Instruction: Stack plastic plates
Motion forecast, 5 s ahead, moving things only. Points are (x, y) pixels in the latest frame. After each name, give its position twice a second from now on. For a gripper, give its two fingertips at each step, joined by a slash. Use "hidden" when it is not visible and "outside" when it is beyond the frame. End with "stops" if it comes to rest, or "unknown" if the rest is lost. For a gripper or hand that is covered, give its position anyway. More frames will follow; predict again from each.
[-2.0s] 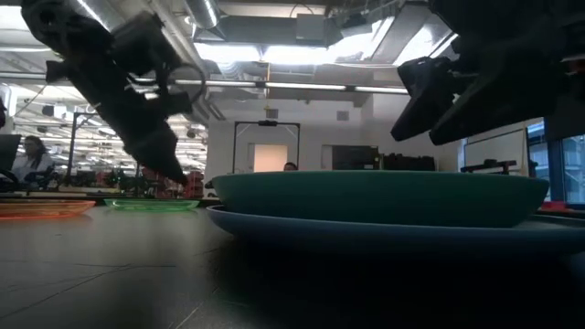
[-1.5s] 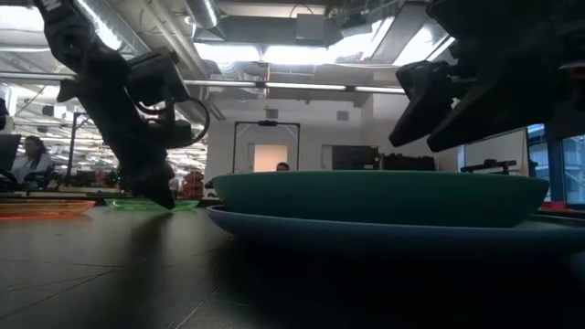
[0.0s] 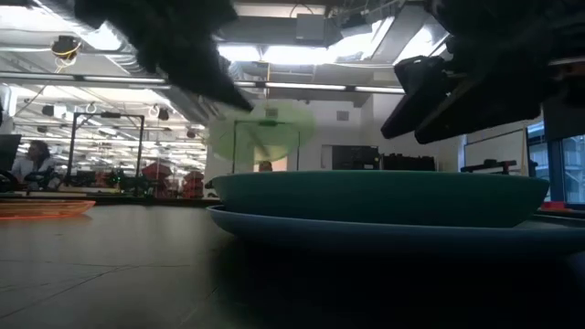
translucent green plate: (261, 133) (331, 101) (380, 132) hidden hidden hidden hidden hidden hidden hidden hidden
robot's left gripper: (257, 108)/(257, 108) (295, 73)/(295, 73) (362, 89)/(362, 88) (359, 96)/(357, 89) (365, 120)/(369, 117) (382, 174)/(386, 175) (373, 192)/(371, 186) (374, 163)/(371, 149) (338, 144)/(337, 140) (276, 162)/(278, 164) (289, 197)/(290, 203)
robot's right gripper: (414, 138)/(386, 133) outside/(447, 9) outside/(468, 2) outside/(469, 3) (494, 8)/(458, 17) (495, 9)/(459, 18) (495, 9)/(459, 18) (495, 9)/(459, 18) (498, 14)/(461, 23) (493, 14)/(458, 23) (488, 16)/(456, 24)

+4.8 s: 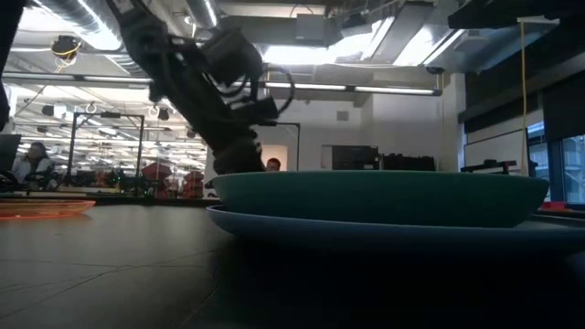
translucent blue plate: hidden hidden hidden (310, 148) (345, 95) (347, 122) hidden hidden hidden hidden hidden
robot's left gripper: (277, 190)/(278, 193) (289, 212)/(290, 218) (288, 212)/(288, 212) (307, 125)/(307, 125) (317, 37)/(317, 37) (324, 77)/(321, 73) (328, 88)/(323, 77) (248, 127)/(245, 119) (74, 191)/(77, 192) (52, 211)/(56, 215) (45, 224)/(47, 226)
robot's right gripper: (488, 16)/(456, 24) (488, 18)/(456, 26) (478, 27)/(448, 33) (478, 26)/(448, 33) (477, 42)/(449, 45) (477, 41)/(449, 44) (477, 41)/(449, 44) (477, 41)/(449, 45) stops

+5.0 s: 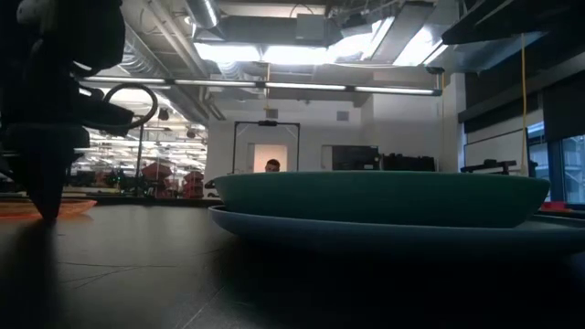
translucent orange plate: (29, 209) (96, 193) (201, 148) (305, 102) hidden hidden hidden hidden hidden hidden hidden
robot's left gripper: (45, 224)/(47, 226) (105, 189)/(105, 189) (220, 91)/(220, 90) (278, 41)/(278, 40) (322, 80)/(321, 78) (315, 66)/(310, 50) (247, 61)/(243, 54) (183, 94)/(182, 91) (167, 88)/(166, 86) (159, 83)/(159, 83) (151, 71)/(151, 70)
robot's right gripper: (475, 37)/(448, 41) (472, 37)/(446, 41) (472, 37)/(446, 41) (472, 36)/(446, 41) (472, 36)/(446, 40) (477, 34)/(448, 40) (438, 58)/(421, 62) (406, 73)/(406, 74) (452, 72)/(451, 73) (477, 70)/(477, 71) (475, 85)/(474, 85)

